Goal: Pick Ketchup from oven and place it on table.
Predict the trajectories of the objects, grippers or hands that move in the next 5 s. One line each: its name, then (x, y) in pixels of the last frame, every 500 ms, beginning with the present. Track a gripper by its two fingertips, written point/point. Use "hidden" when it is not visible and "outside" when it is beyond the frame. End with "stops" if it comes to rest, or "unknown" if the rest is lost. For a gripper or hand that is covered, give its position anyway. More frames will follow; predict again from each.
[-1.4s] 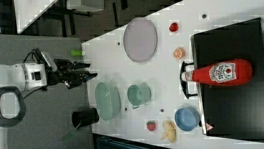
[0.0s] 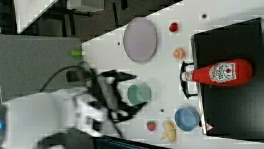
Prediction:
red ketchup bottle: (221, 73) (221, 74) (220, 74) (220, 75) (218, 76) (216, 77) (214, 78) (156, 70) (132, 69) (129, 73) (133, 77)
black two-finger robot gripper: (137, 77)/(148, 102) (160, 73)/(168, 97) (183, 70)/(189, 92) (207, 66)/(210, 86) (206, 66)/(209, 88) (204, 66)/(207, 90) (203, 66)/(205, 92) (149, 60)/(155, 83) (127, 61)/(135, 80) (125, 68)/(133, 81) (130, 74)/(137, 83)

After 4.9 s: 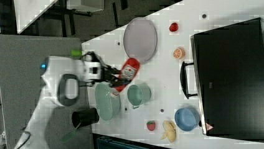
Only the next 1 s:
red ketchup bottle: (127, 75) (152, 83) (160, 85)
black two-finger robot gripper: (123, 72)/(131, 81) (148, 78)/(156, 89) (149, 75)/(156, 88)

